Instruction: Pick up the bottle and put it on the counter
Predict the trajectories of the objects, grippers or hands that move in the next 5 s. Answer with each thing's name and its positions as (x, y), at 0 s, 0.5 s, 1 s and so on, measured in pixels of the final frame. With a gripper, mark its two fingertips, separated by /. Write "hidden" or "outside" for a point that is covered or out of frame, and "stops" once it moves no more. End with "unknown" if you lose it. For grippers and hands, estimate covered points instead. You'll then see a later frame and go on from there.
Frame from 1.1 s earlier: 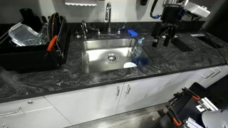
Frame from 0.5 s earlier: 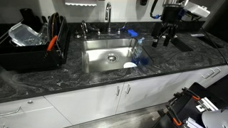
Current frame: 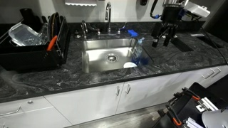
gripper: (164, 45)/(155, 46) (164, 45)/(155, 46) (164, 45)/(155, 46) (164, 45)/(155, 46) (163, 45)/(154, 46) (154, 42)/(144, 43) (149, 42)/(139, 44) (149, 42)/(139, 44) (147, 42)/(138, 45) (144, 43)/(135, 46) (142, 45)/(135, 47)

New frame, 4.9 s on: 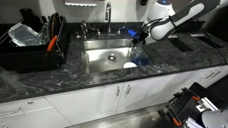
clear bottle with blue liquid: (137, 53) (137, 53) (136, 49) (142, 38) (152, 31) (155, 32) (156, 34) (158, 36) stops
gripper: (143, 44)/(134, 46) (140, 46)/(135, 48) (140, 43)/(135, 44) (147, 30)/(142, 30) (159, 21)/(153, 21) (163, 25)/(157, 24) (164, 28)/(157, 27) (166, 30)/(157, 27) (166, 30)/(155, 27) (166, 34)/(155, 32) (174, 25)/(161, 24)

